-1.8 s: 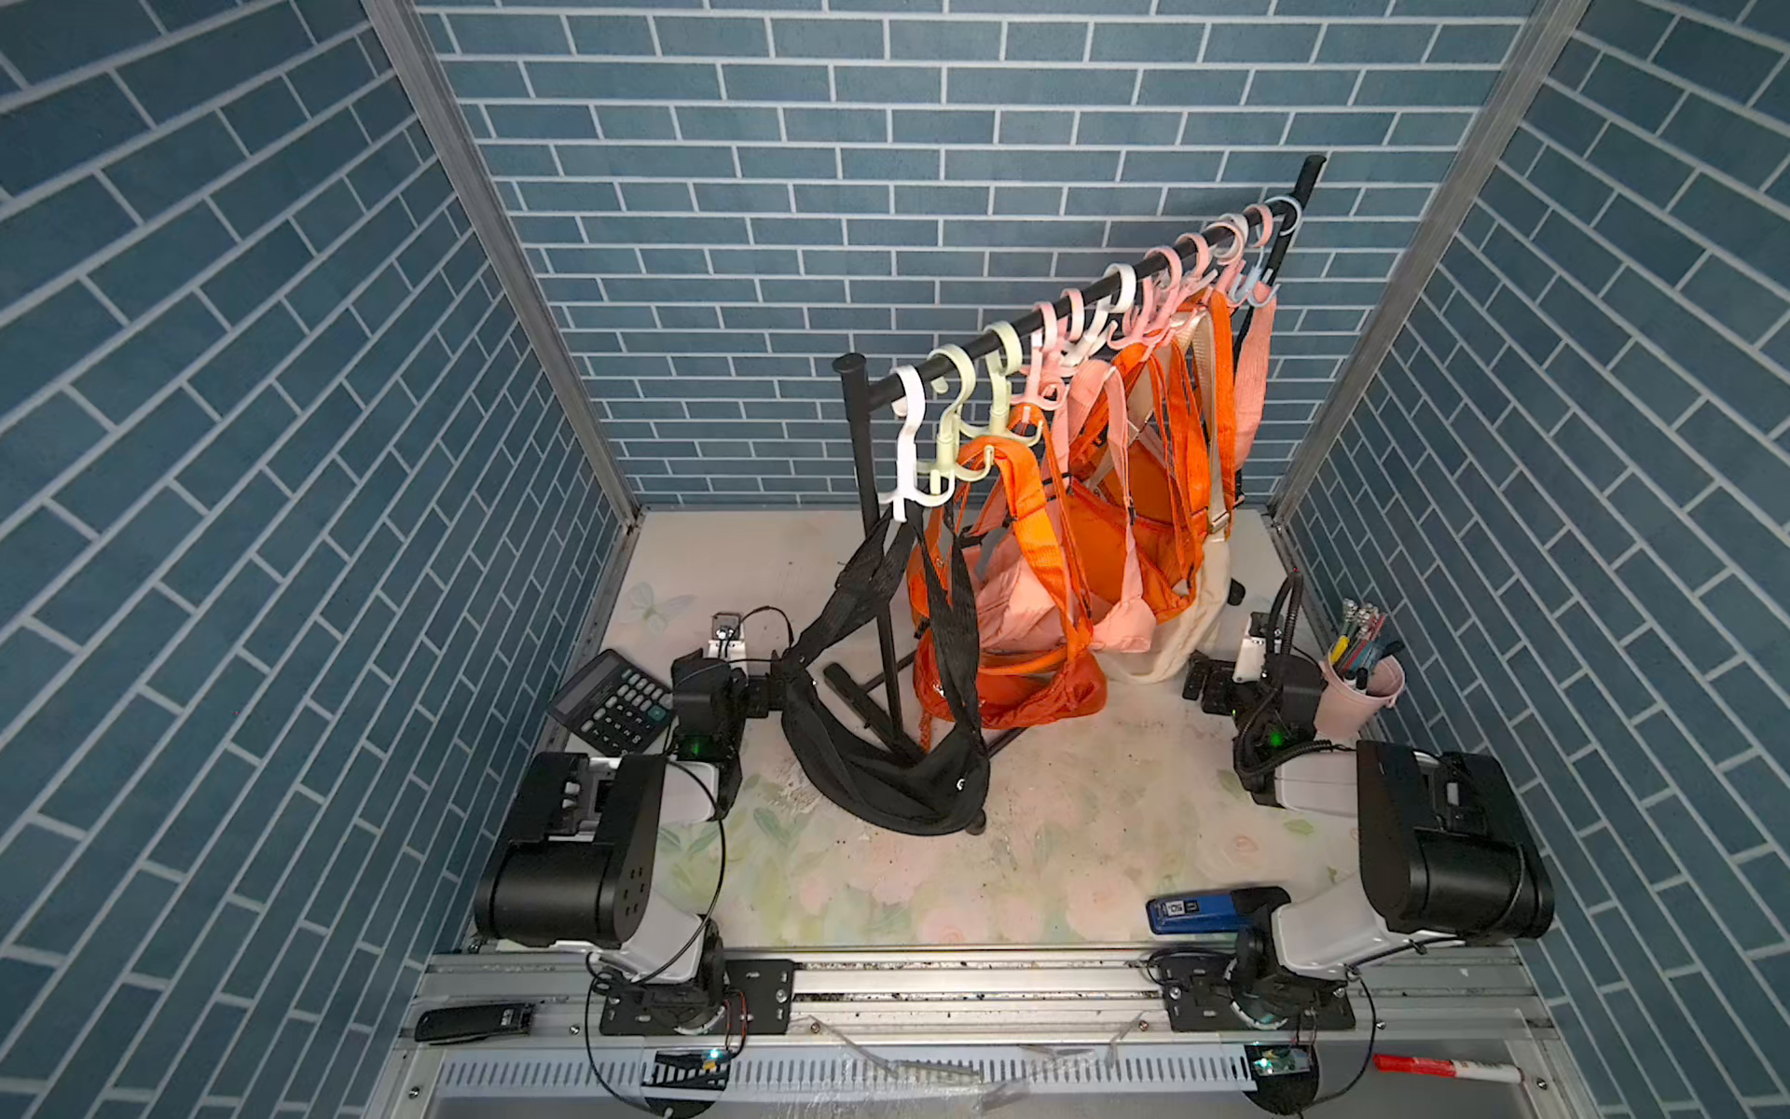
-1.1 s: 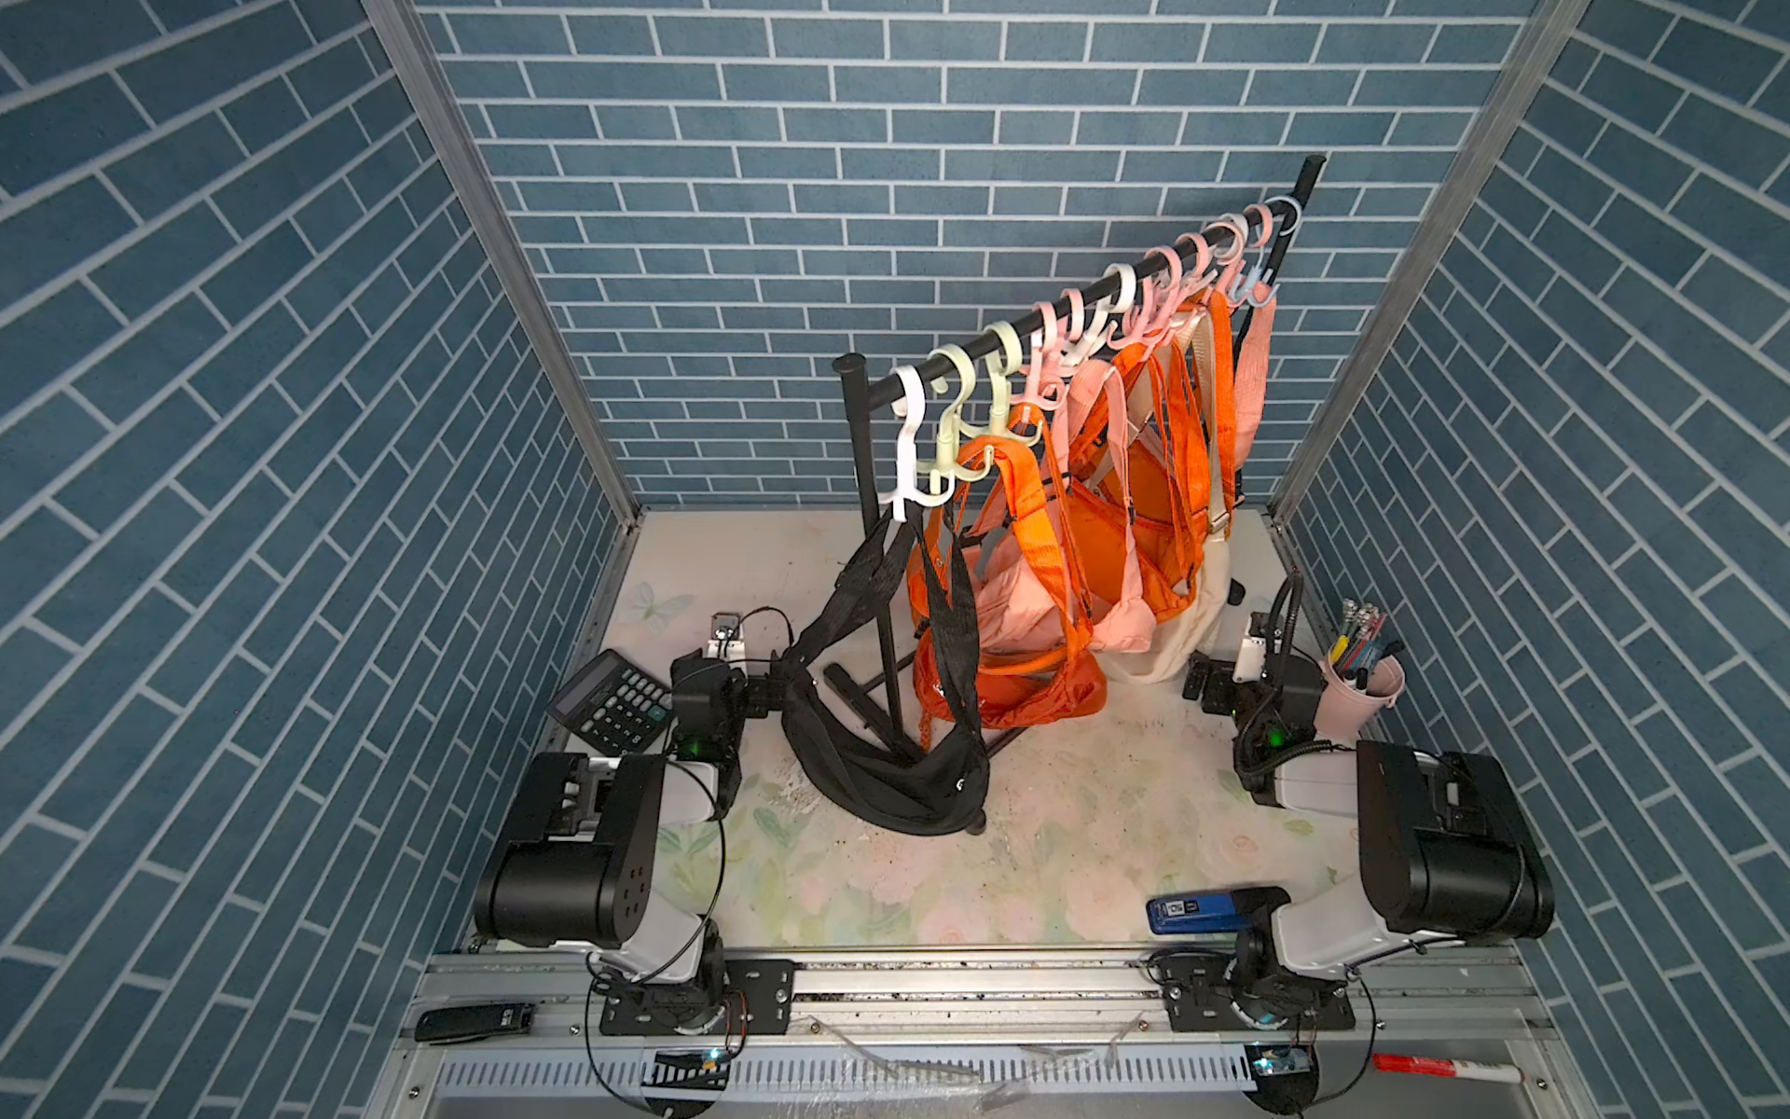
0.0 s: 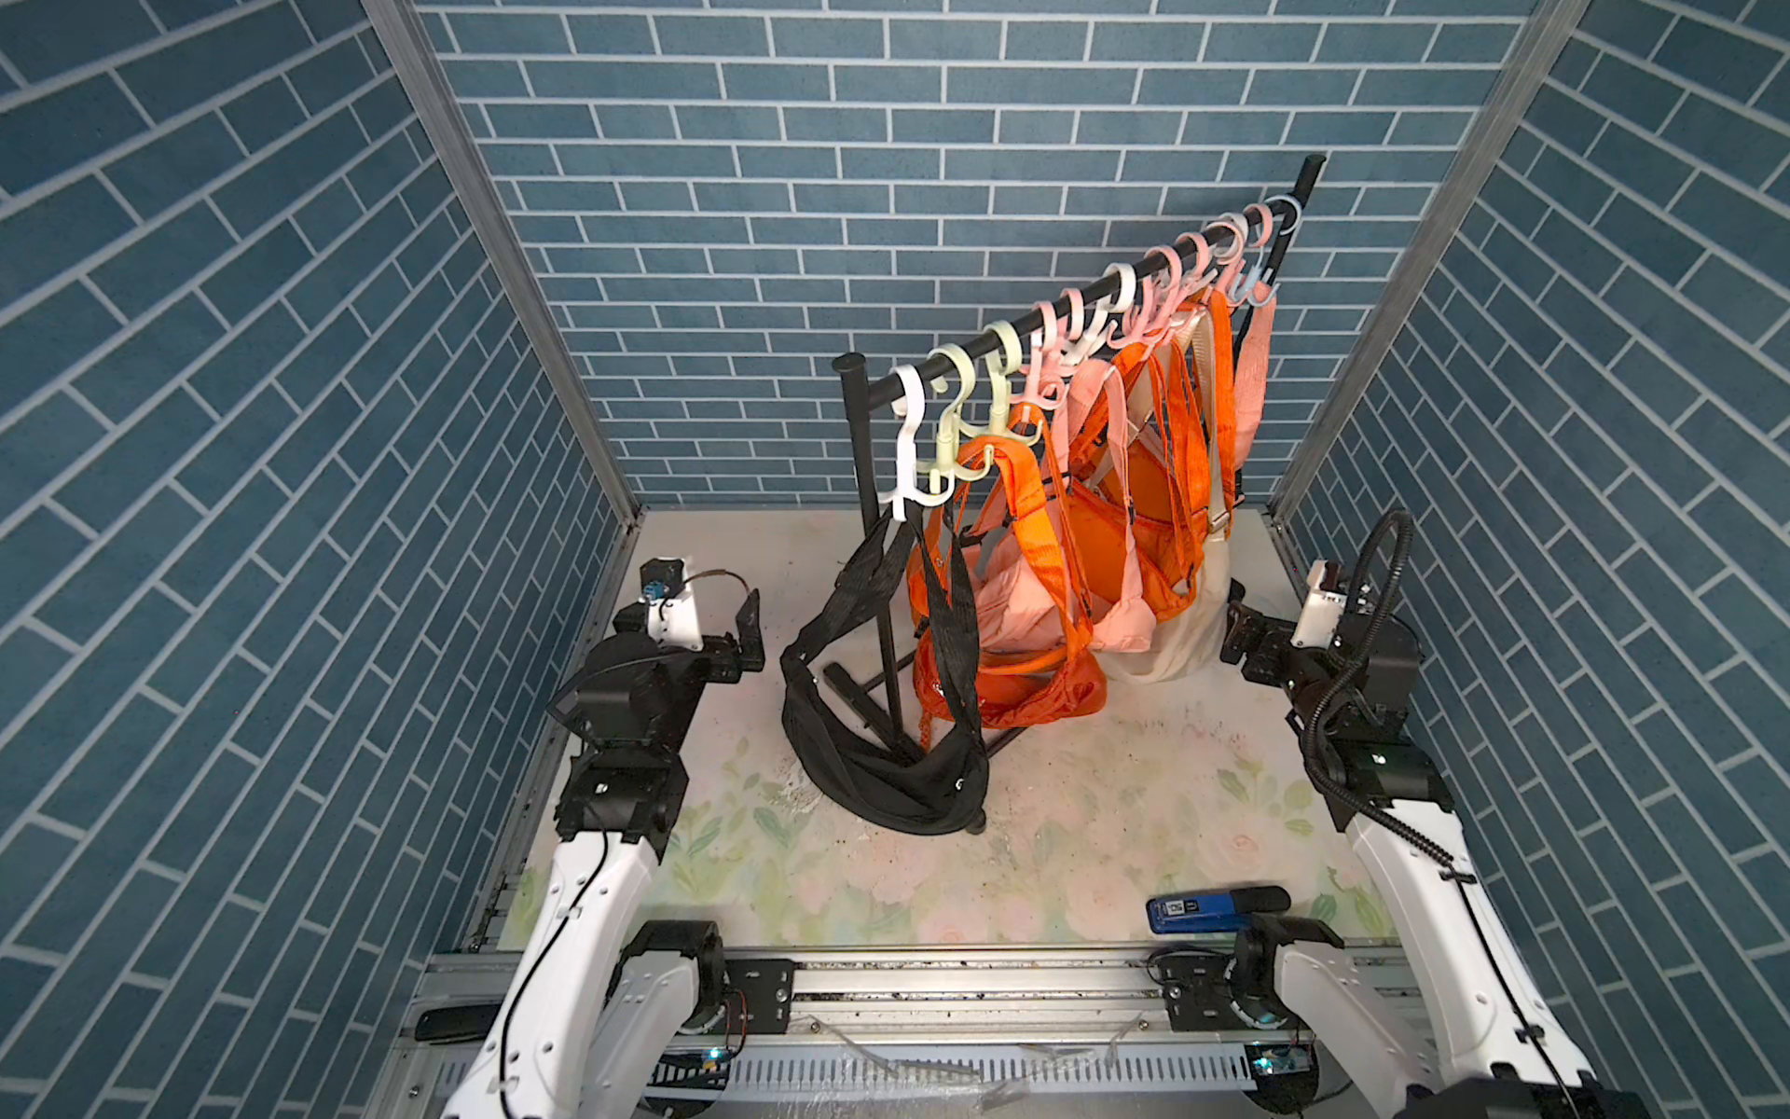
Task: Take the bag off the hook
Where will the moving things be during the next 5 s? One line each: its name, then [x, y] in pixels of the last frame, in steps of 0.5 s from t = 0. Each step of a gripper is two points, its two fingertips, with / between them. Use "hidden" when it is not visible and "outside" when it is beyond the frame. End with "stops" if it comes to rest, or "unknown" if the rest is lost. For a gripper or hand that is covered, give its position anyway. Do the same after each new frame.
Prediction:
black rack with hooks and colorful bags: [1057, 498] [1057, 498] [1057, 498] [1054, 496] [1036, 484] [1032, 481] [1032, 481] [1032, 481] [1024, 475] [1010, 462] [990, 442]
large black sling bag: [884, 711] [884, 711] [887, 711] [891, 709] [854, 683] [845, 677] [845, 677] [845, 677] [829, 664] [802, 632] [764, 585]
small black sling bag: [895, 680] [895, 680] [895, 680] [897, 678] [864, 652] [856, 646] [856, 646] [856, 646] [841, 633] [815, 604] [780, 562]
robot's left gripper: [673, 589]/[756, 594] [771, 610]/[808, 636] [862, 679]/[884, 702] [896, 667]/[928, 689] [858, 622]/[898, 633] [839, 627]/[883, 633] [837, 627]/[887, 631] [824, 591]/[866, 588] [830, 571]/[842, 569] [792, 551]/[804, 550] [772, 511]/[783, 512]
robot's right gripper: [1232, 607]/[1304, 623] [1214, 613]/[1285, 620] [1200, 615]/[1264, 622] [1192, 608]/[1252, 614] [1176, 612]/[1233, 616] [1171, 611]/[1228, 615] stops

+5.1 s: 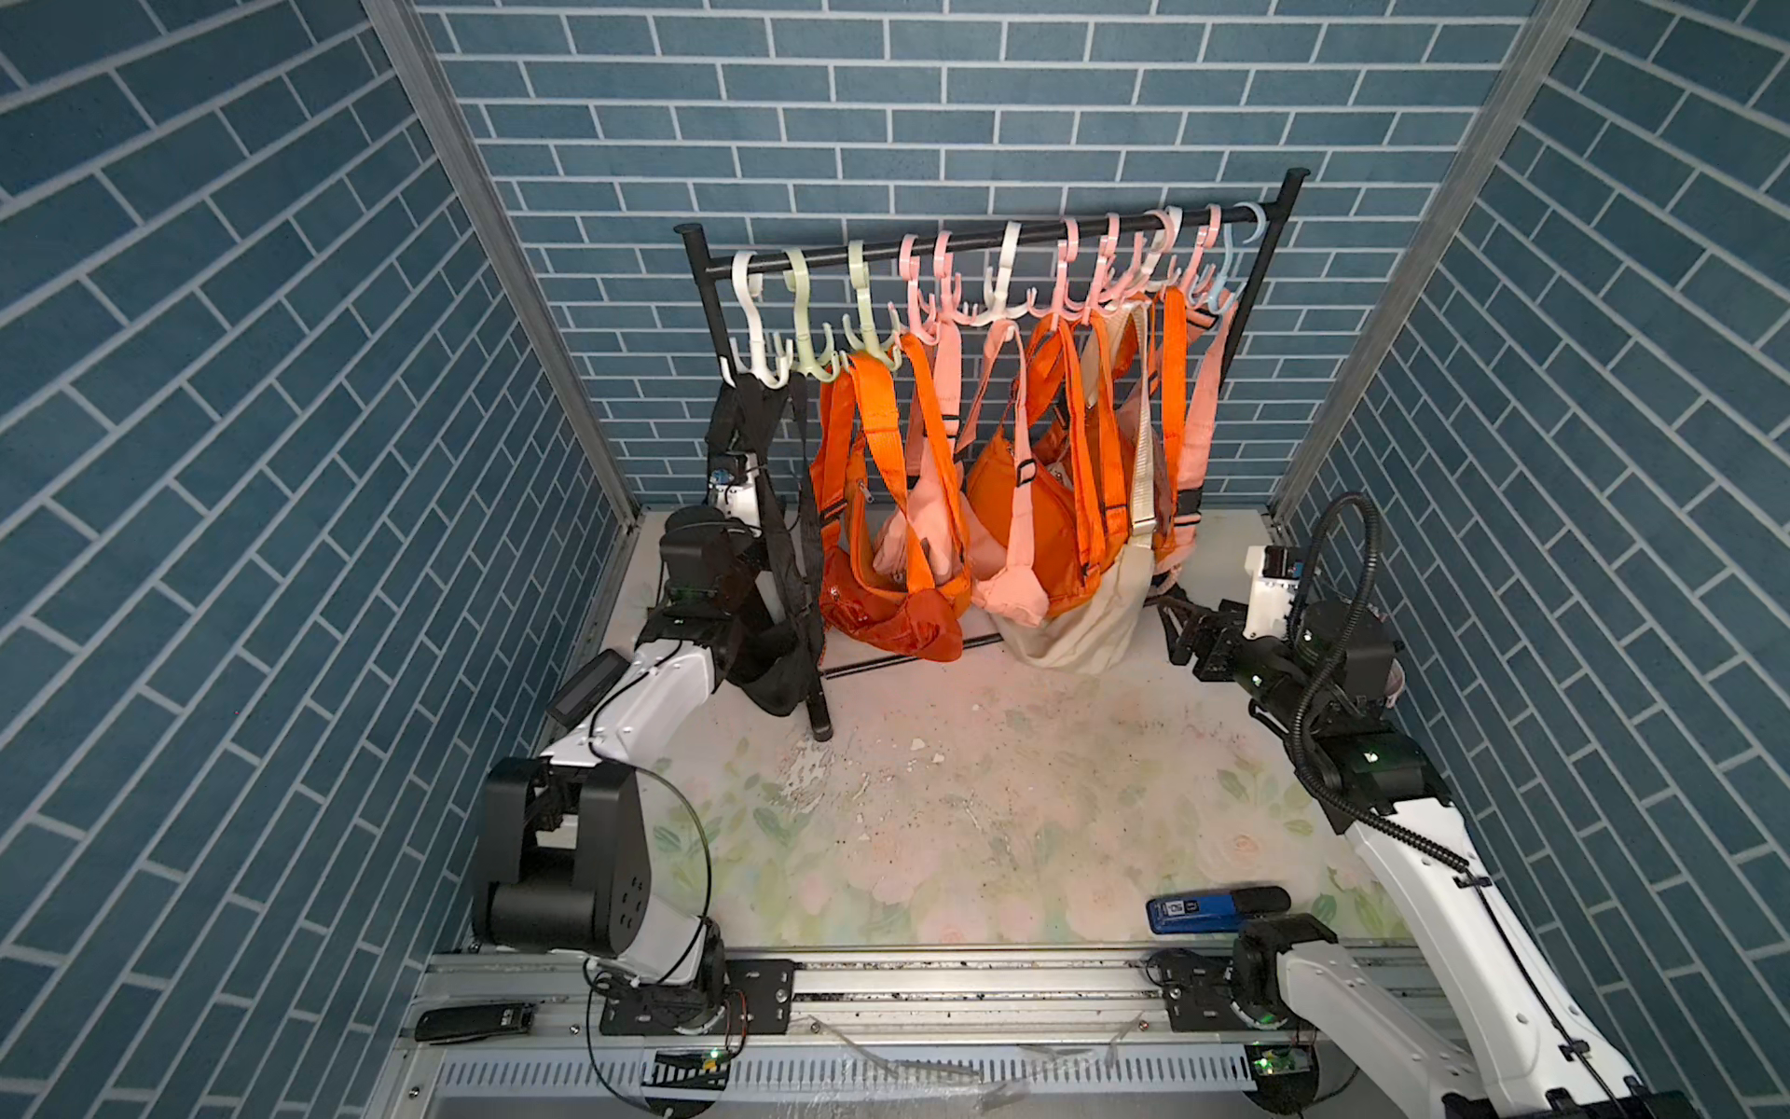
black rack with hooks and colorful bags: [990, 436] [1010, 414] [1024, 400] stops
large black sling bag: [761, 573] [766, 520] [780, 484] [785, 496] [790, 507] stops
small black sling bag: [778, 551] [783, 504] [797, 470] [802, 479] [806, 489] stops
robot's left gripper: [773, 498]/[784, 500] [787, 454]/[797, 455] [804, 424]/[813, 426] [809, 439]/[829, 443] [788, 455]/[843, 464] [760, 496]/[820, 494] [696, 508]/[765, 488] [675, 476]/[749, 460] [672, 468]/[753, 460] [663, 564]/[745, 555] [658, 634]/[741, 621]
robot's right gripper: [1162, 602]/[1217, 605] [1161, 581]/[1216, 585] [1159, 556]/[1214, 560] [1151, 552]/[1205, 555] [1154, 555]/[1208, 558] [1156, 564]/[1208, 563] [1144, 576]/[1193, 572] [1123, 568]/[1171, 560] [989, 549]/[1030, 526] [841, 518]/[870, 498] [787, 518]/[813, 501]

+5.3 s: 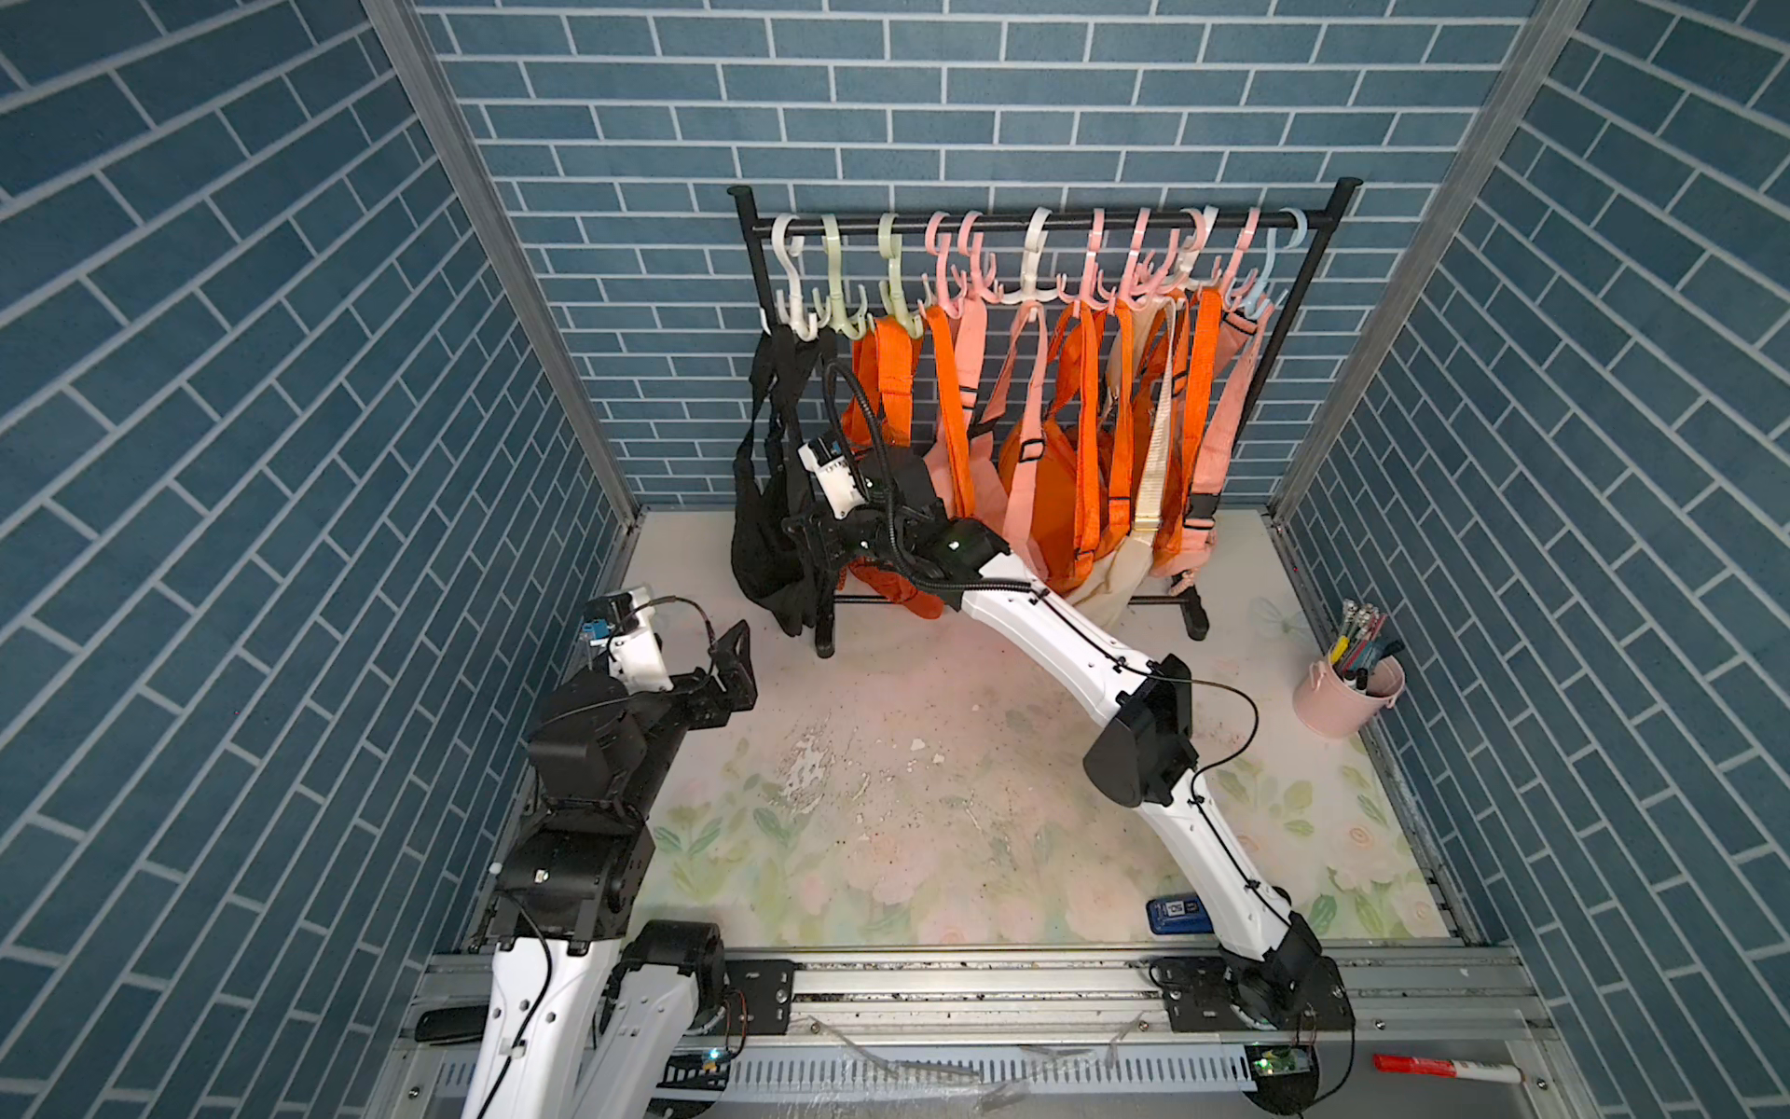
large black sling bag: [778, 509] [780, 509] [789, 512] [831, 540] [834, 536] [836, 532] [834, 531] [824, 514] [802, 482] [770, 438] [755, 399]
robot's left gripper: [664, 636]/[747, 626] [668, 638]/[750, 627] [674, 609]/[754, 595] [688, 514]/[766, 498] [688, 454]/[752, 444] [723, 476]/[776, 476] [742, 452]/[767, 453] [749, 425]/[750, 425] [700, 364]/[701, 364] [612, 284]/[614, 283] [571, 207]/[572, 206]
robot's right gripper: [780, 526]/[806, 511] [787, 513]/[788, 512] [802, 507]/[803, 506] [832, 475]/[833, 475] [863, 485]/[864, 484] [879, 481]/[880, 480] [884, 488]/[885, 487] [879, 462]/[880, 461] [864, 426]/[864, 426] [867, 396]/[868, 395] [895, 333]/[896, 332]

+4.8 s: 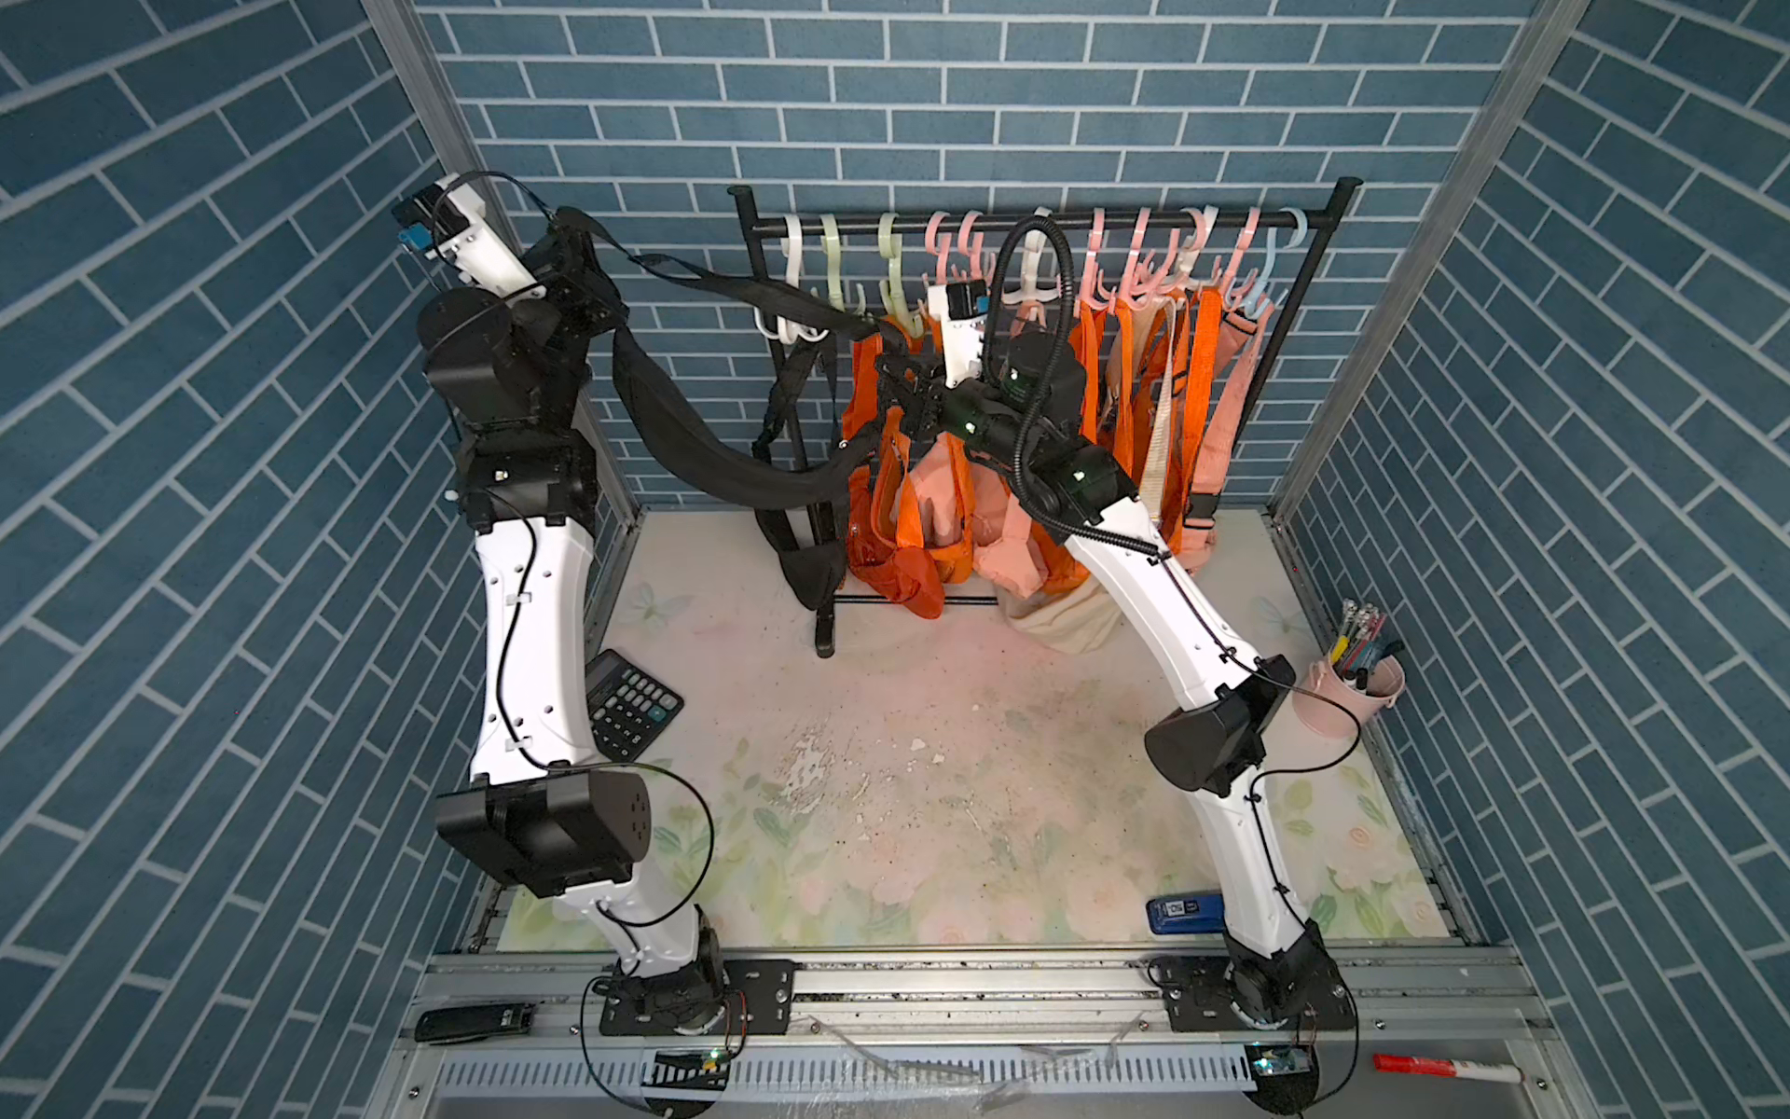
large black sling bag: [750, 403] [764, 394] [766, 495] [794, 601] [802, 716] [798, 793] [802, 792] [817, 792] [822, 803] [819, 814] [830, 791]
robot's left gripper: [574, 219]/[575, 218] [584, 222]/[586, 220] [595, 303]/[597, 303] [629, 472]/[631, 471] [678, 595]/[680, 595] [683, 685]/[685, 685] [710, 697]/[712, 696] [743, 675]/[745, 675] [748, 698]/[750, 698] [739, 716]/[741, 715] [765, 661]/[767, 660]
robot's right gripper: [878, 358]/[879, 358] [908, 327]/[909, 327] [898, 417]/[899, 416] [908, 540]/[909, 539] [896, 656]/[896, 655] [875, 742]/[876, 740] [890, 719]/[891, 719] [910, 702]/[911, 702] [917, 722]/[918, 721] [904, 749]/[904, 749] [910, 728]/[911, 728]

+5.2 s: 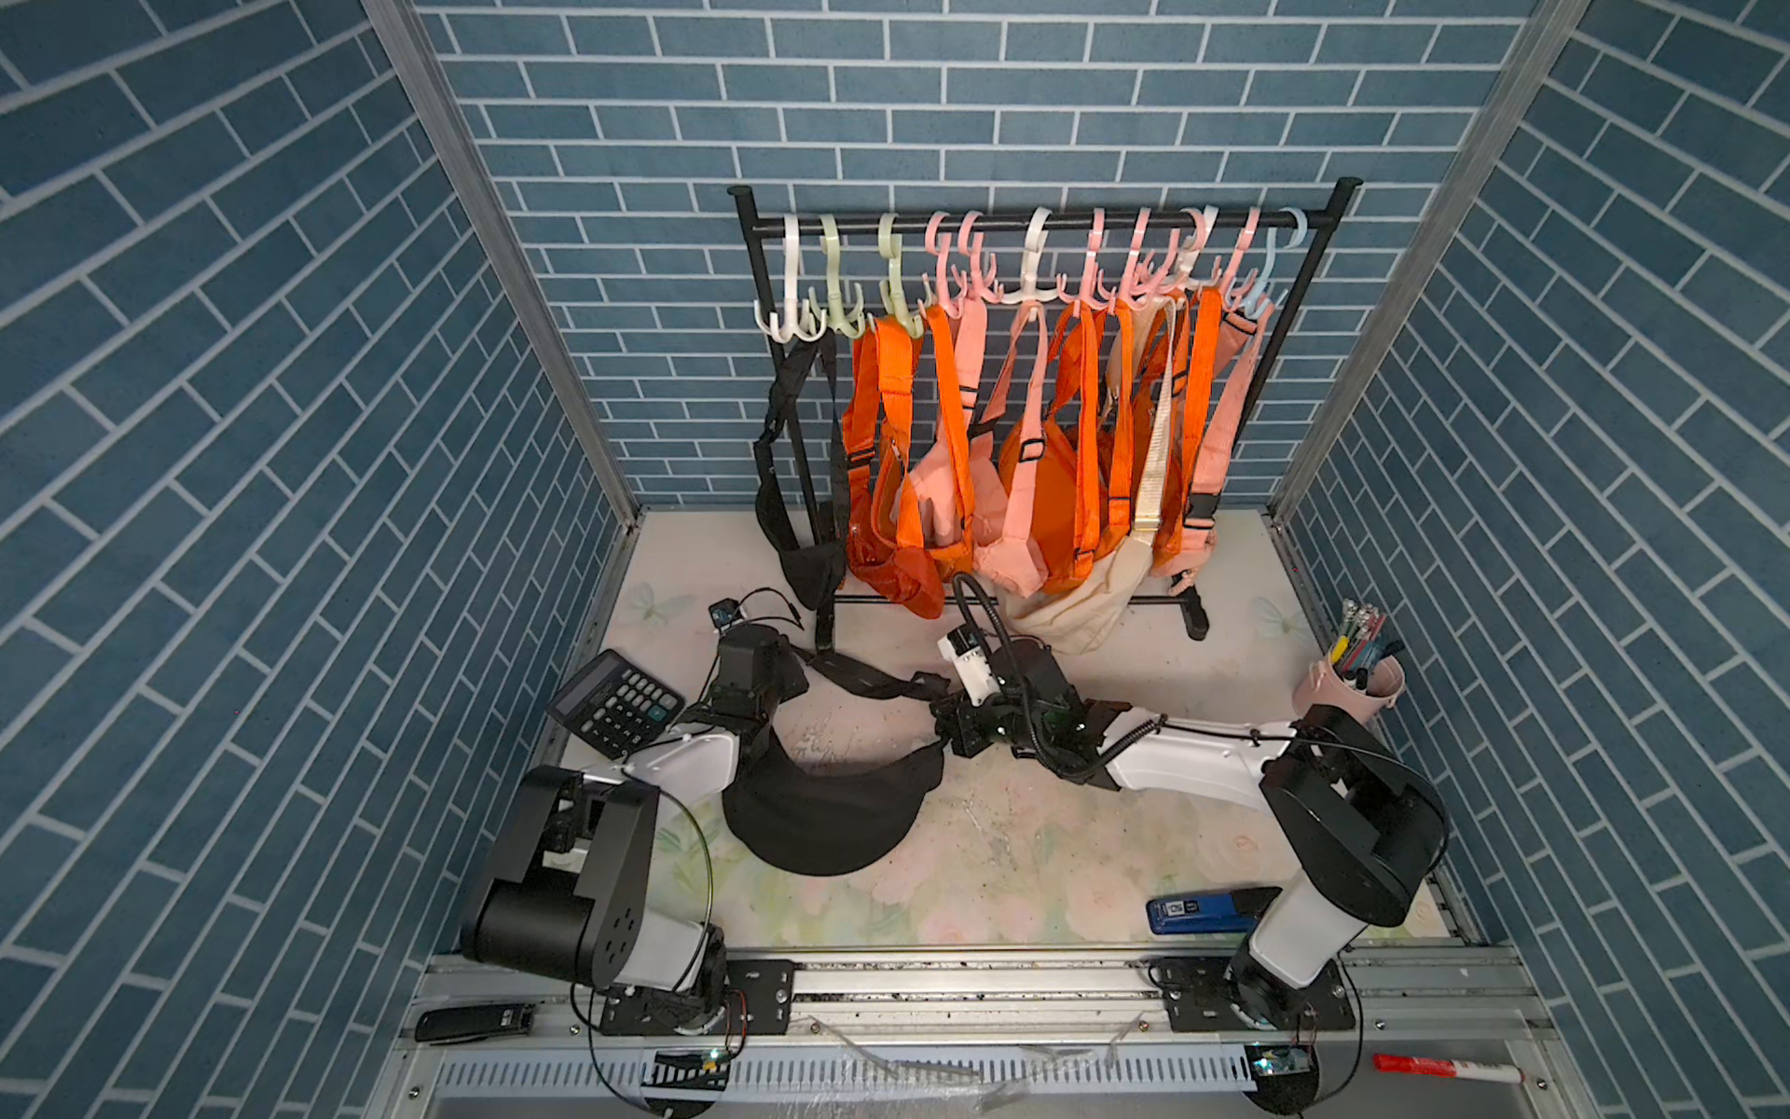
robot's left gripper: [775, 657]/[777, 656] [769, 656]/[771, 655] [760, 670]/[762, 669] [736, 695]/[784, 675] [725, 672]/[784, 646] [709, 653]/[773, 627] [669, 601]/[750, 577] [655, 620]/[745, 610] [655, 638]/[745, 630] stops
robot's right gripper: [931, 710]/[932, 710] [924, 691]/[924, 690] [941, 723]/[941, 722] [939, 732]/[963, 722] [934, 700]/[962, 688] [941, 691]/[968, 677] [925, 647]/[958, 625] [882, 575]/[919, 550] [838, 520]/[870, 501] [833, 485]/[862, 472] [823, 478]/[835, 474]

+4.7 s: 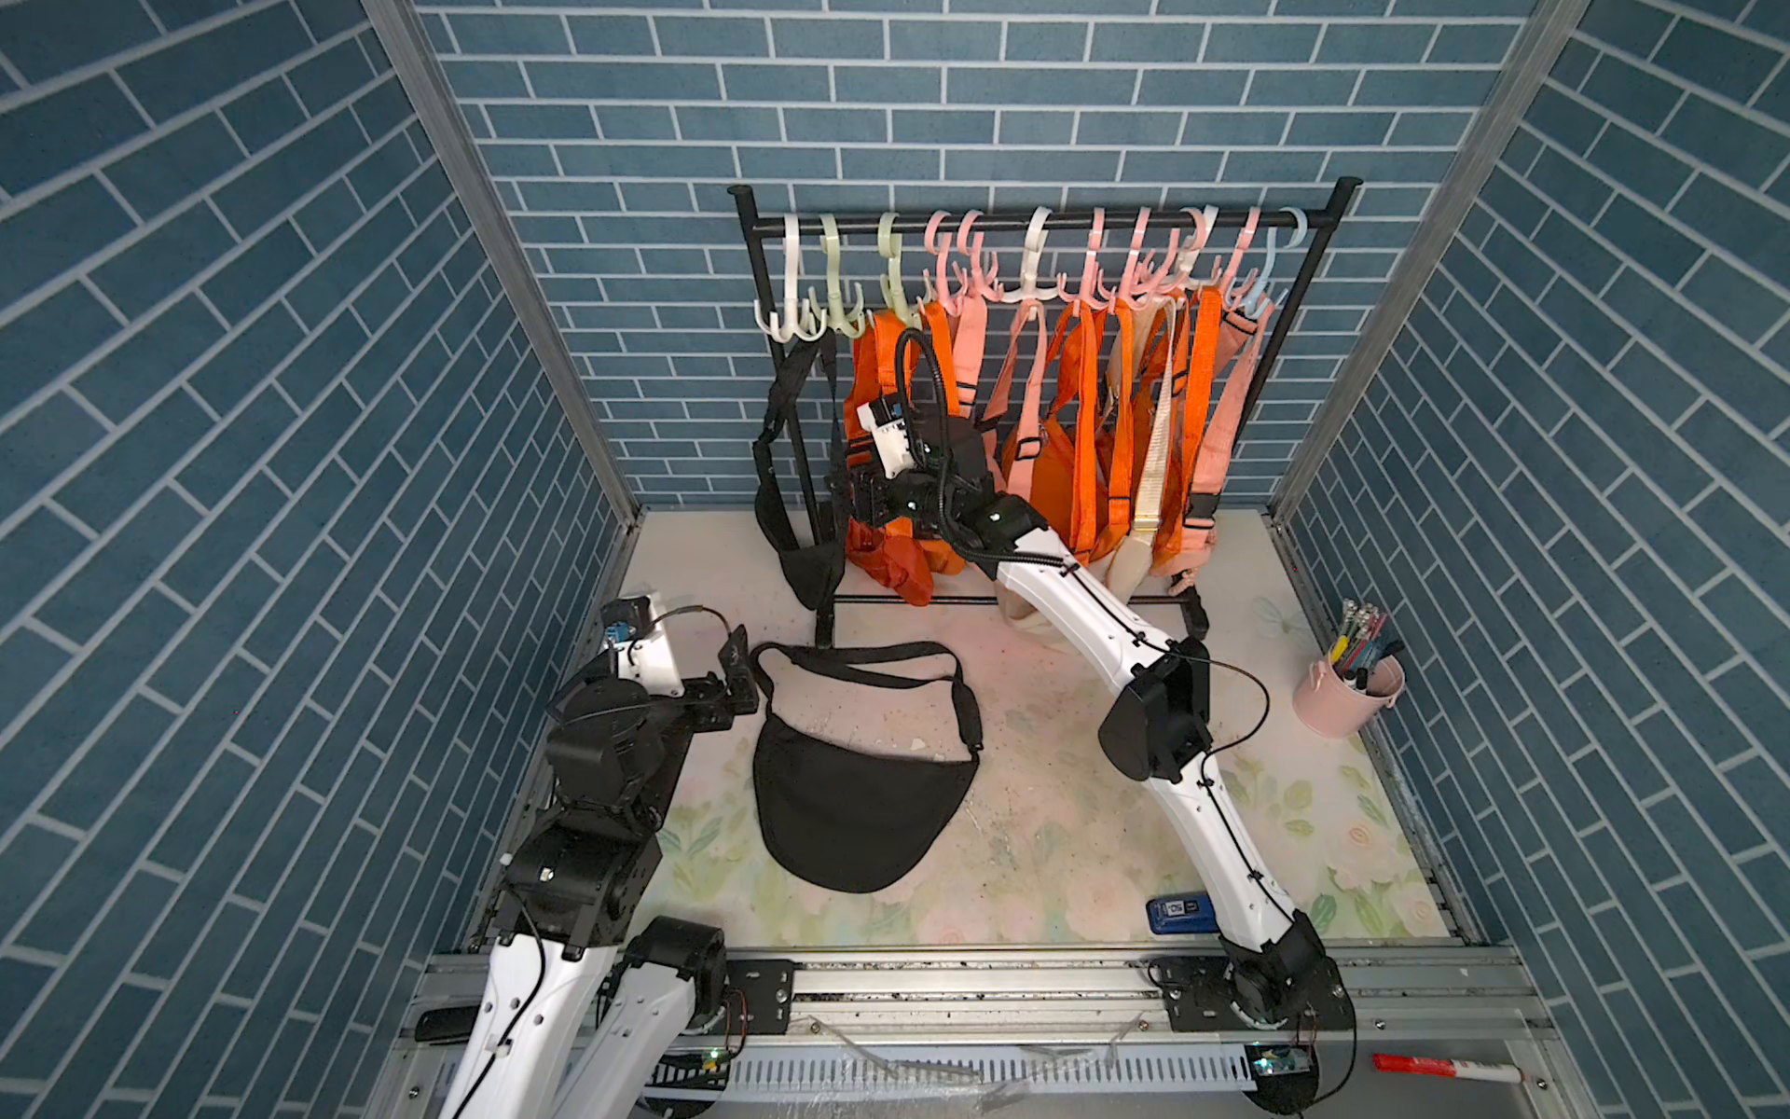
small black sling bag: [803, 495] [805, 495] [828, 515] [858, 519] [888, 524] [903, 527] [907, 529] [907, 525] [895, 507] [879, 482] [873, 467]
robot's left gripper: [655, 638]/[745, 631] [656, 638]/[746, 630] [660, 638]/[749, 631] [674, 628]/[761, 623] [727, 544]/[807, 546] [782, 470]/[852, 483] [813, 436]/[871, 450] [856, 436]/[858, 437] [827, 387]/[830, 387] [797, 321]/[799, 322] [798, 301]/[801, 301]
robot's right gripper: [825, 480]/[849, 470] [829, 476]/[830, 476] [852, 460]/[852, 460] [879, 462]/[880, 462] [906, 456]/[906, 456] [931, 462]/[932, 461] [942, 456]/[942, 456] [951, 452]/[951, 451] [944, 432]/[944, 432] [925, 393]/[925, 393] [946, 370]/[946, 369]

